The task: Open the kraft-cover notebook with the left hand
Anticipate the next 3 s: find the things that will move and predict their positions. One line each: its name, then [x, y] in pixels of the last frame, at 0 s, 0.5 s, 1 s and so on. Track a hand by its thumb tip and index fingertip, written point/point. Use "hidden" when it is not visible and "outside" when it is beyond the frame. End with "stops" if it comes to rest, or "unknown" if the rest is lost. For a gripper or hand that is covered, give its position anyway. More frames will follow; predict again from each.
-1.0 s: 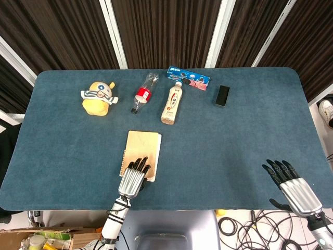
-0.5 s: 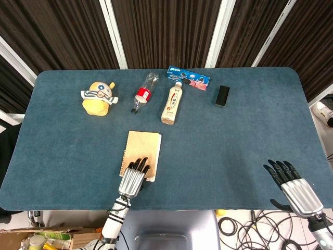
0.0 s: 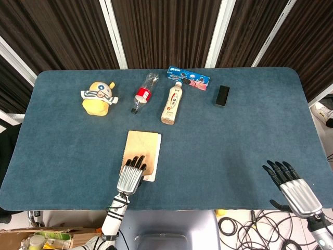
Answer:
kraft-cover spiral notebook: [141, 155] [141, 154] [138, 152] [127, 147] [118, 144] stops
left robot hand: [144, 174]/[145, 165] [140, 168]/[140, 159] [122, 157]/[119, 148] [102, 152]/[96, 143] [89, 151]/[83, 141] [88, 152]/[79, 129] [75, 155]/[74, 130]

